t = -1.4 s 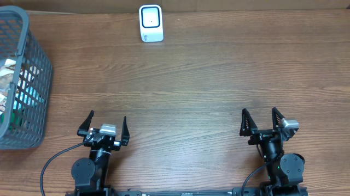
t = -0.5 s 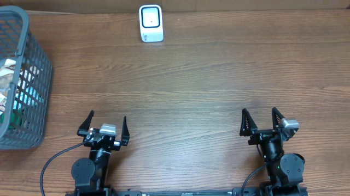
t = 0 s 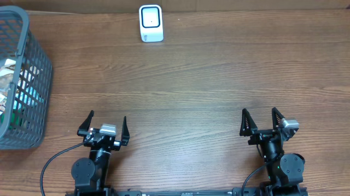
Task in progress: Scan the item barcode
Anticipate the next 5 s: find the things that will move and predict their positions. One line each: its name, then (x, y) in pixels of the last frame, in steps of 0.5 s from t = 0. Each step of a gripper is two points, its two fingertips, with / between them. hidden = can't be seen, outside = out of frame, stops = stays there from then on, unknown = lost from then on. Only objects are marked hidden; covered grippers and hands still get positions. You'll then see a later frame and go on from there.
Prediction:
small jar with green lid: (10, 117) hidden hidden hidden hidden (10, 117) (10, 117) (10, 117) (10, 116) (9, 115) (1, 96)
robot's left gripper: (94, 112)/(124, 117) (93, 112)/(123, 117) (74, 93)/(111, 98) (67, 52)/(105, 57) (39, 48)/(73, 36) outside outside outside/(17, 109) (6, 127)/(23, 103) (16, 125)/(26, 111) outside

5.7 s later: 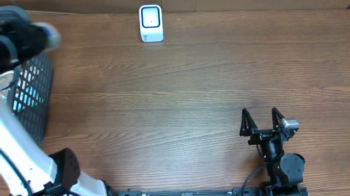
small jar with green lid: (46, 37) (151, 69) (187, 90) (191, 96) stops
beige and clear snack pouch: (11, 82) (11, 82) (11, 82) (11, 82) (11, 82) hidden (11, 82) (11, 82) (12, 80) (13, 79) (26, 67)
robot's left gripper: (35, 45)/(53, 34) (143, 66)/(160, 65) (182, 89)/(197, 91) (178, 94)/(203, 98) (138, 51)/(168, 48) outside/(6, 48) outside outside outside/(7, 73) (8, 90)/(11, 85) outside

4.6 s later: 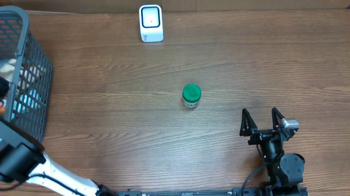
beige and clear snack pouch: (11, 77) (31, 64) (65, 63) (127, 88) (148, 90) (159, 89) stops
robot's left gripper: (0, 87)/(3, 82) outside (64, 77)/(69, 73) (110, 91)/(114, 88) (131, 100)/(149, 86) (109, 81)/(133, 68) outside/(10, 49) outside (7, 119)/(16, 96) (15, 118)/(24, 97) (24, 106)/(24, 105)

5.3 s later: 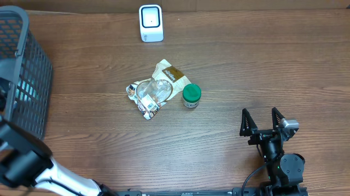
long teal packet: (21, 91) (72, 86) (129, 85) (166, 106) (172, 108) stops
robot's left gripper: (9, 95)/(9, 95) outside (118, 84)/(118, 84) (149, 97)/(167, 96) (90, 48)/(111, 42) outside outside/(5, 86) outside/(6, 103) outside/(9, 102) (9, 109)/(9, 108) outside

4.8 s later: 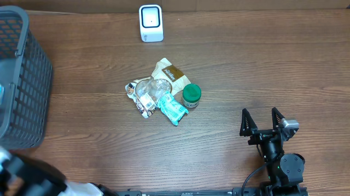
small orange tissue pack: hidden (26, 64) (102, 86) (136, 115) (138, 128) stops
robot's left gripper: outside (26, 72)/(26, 72) (116, 90)/(116, 90) (131, 95)/(145, 92) (75, 50)/(93, 43) outside outside outside outside/(6, 81) outside/(9, 86) (2, 95)/(2, 95)

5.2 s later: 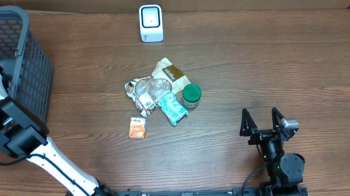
small teal tissue pack: hidden hidden hidden (72, 89) (120, 106) (135, 113) (151, 119) (157, 122) stops
robot's left gripper: (5, 98)/(5, 98) outside outside (79, 82)/(79, 82) (144, 103)/(144, 103) (152, 111)/(164, 107) (146, 112)/(168, 108) (145, 95)/(175, 102) (144, 94)/(174, 109) (118, 77)/(152, 89) (114, 78)/(148, 89)

